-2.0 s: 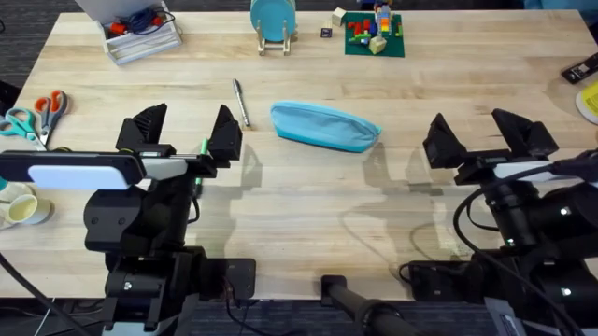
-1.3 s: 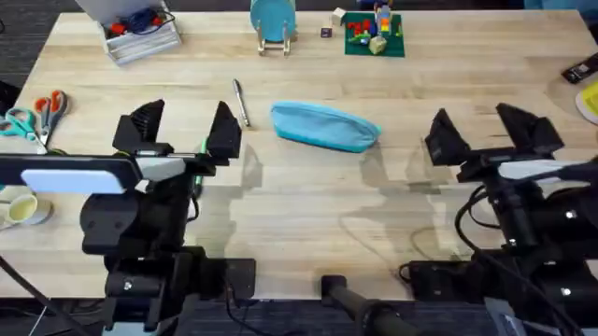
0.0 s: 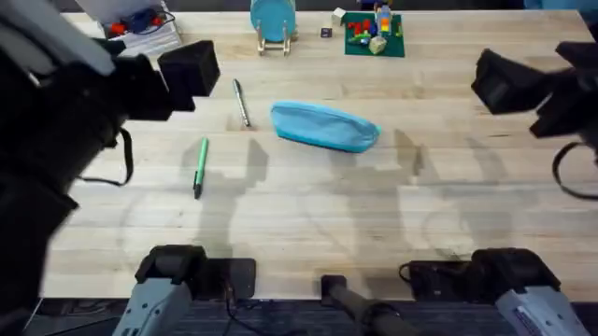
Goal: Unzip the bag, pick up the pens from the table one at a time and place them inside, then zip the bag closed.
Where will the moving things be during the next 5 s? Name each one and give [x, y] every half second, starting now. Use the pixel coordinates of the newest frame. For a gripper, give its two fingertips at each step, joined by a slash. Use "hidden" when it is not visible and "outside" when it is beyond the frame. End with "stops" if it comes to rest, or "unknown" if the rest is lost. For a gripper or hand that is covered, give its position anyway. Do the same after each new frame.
robot's left gripper: [124, 43]/[194, 43] [143, 50]/[206, 50] [167, 58]/[222, 57] [190, 51]/[240, 62] [217, 43]/[250, 66] [245, 31]/[261, 67] [259, 52]/[268, 84] [276, 80]/[281, 107] [285, 91]/[289, 120] [287, 99]/[288, 105] [288, 102]/[288, 102]
robot's right gripper: [491, 51]/[561, 45] [454, 62]/[510, 59] [445, 65]/[497, 63] stops

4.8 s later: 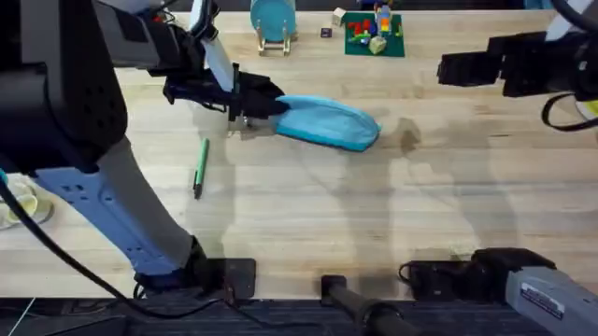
robot's right gripper: [444, 67]/[497, 63] [444, 67]/[497, 63] [433, 100]/[479, 77] [409, 124]/[435, 91] [391, 130]/[408, 100] [380, 131]/[394, 104] [374, 133]/[386, 108] [372, 135]/[382, 111] [372, 135]/[381, 111] [372, 135]/[379, 116] [375, 126]/[375, 126]

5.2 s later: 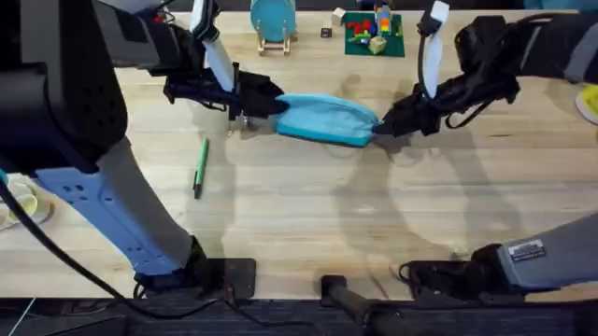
robot's right gripper: [376, 127]/[376, 127] [388, 122]/[388, 122] [389, 123]/[390, 123] [388, 114]/[388, 114] [384, 102]/[384, 102] [372, 88]/[372, 88] [352, 83]/[352, 83] [334, 86]/[334, 86] [318, 82]/[319, 82] [298, 82]/[299, 82] [283, 84]/[283, 84]

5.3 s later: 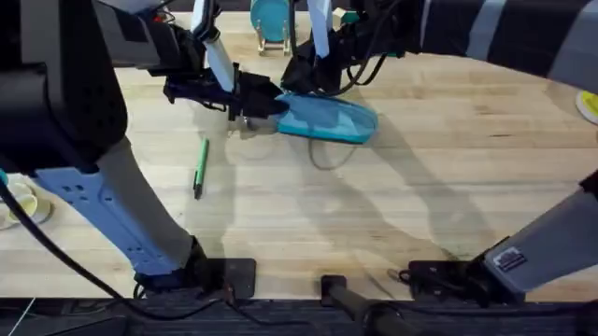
robot's left gripper: [288, 102]/[288, 102] [288, 102]/[288, 102] [287, 97]/[288, 108] [284, 88]/[287, 119] [277, 85]/[281, 117] [254, 63]/[268, 99] [235, 62]/[259, 101] [223, 66]/[257, 98] stops
robot's right gripper: [280, 80]/[280, 80] [272, 98]/[280, 60] [278, 89]/[291, 56] [287, 73]/[302, 39] [310, 32]/[333, 2] [332, 33]/[358, 7] [368, 61]/[394, 34] [392, 78]/[412, 49] [407, 73]/[412, 63] [410, 70]/[410, 69] [408, 71]/[408, 71]

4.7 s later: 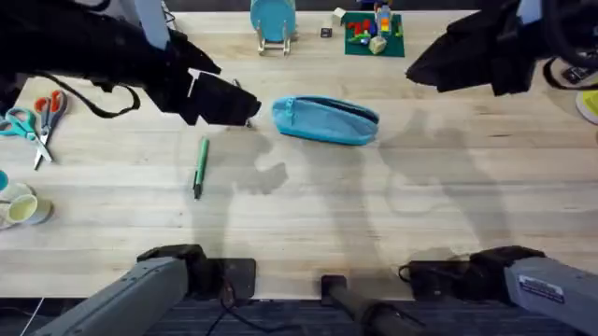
robot's right gripper: [410, 70]/[410, 69] [400, 76]/[400, 76] [387, 89]/[387, 89] [380, 98]/[380, 98] [374, 104]/[374, 104] [357, 104]/[357, 104] [357, 104]/[357, 104] [355, 111]/[355, 111] [352, 118]/[352, 118] [352, 118]/[352, 118] [349, 133]/[355, 105]

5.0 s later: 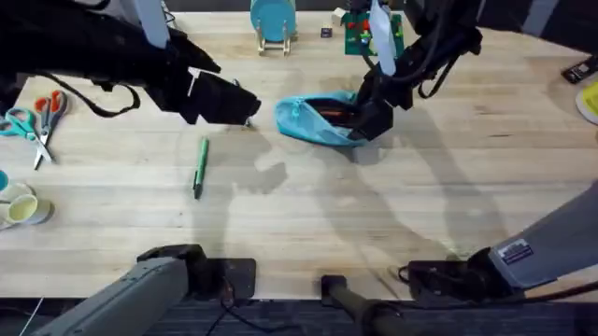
robot's left gripper: [221, 69]/[256, 99] [221, 69]/[257, 99] [221, 69]/[257, 99] [221, 70]/[257, 99] [221, 72]/[257, 101] [213, 77]/[252, 101] [210, 79]/[250, 100] [168, 61]/[220, 59] [179, 65]/[229, 55] [198, 86]/[240, 75] [214, 94]/[252, 84]
robot's right gripper: [349, 133]/[355, 105] [349, 133]/[355, 105] [348, 93]/[360, 61] [363, 79]/[377, 44] [393, 63]/[417, 16] [407, 72]/[434, 22] [414, 116]/[447, 71] [416, 113]/[453, 71] stops

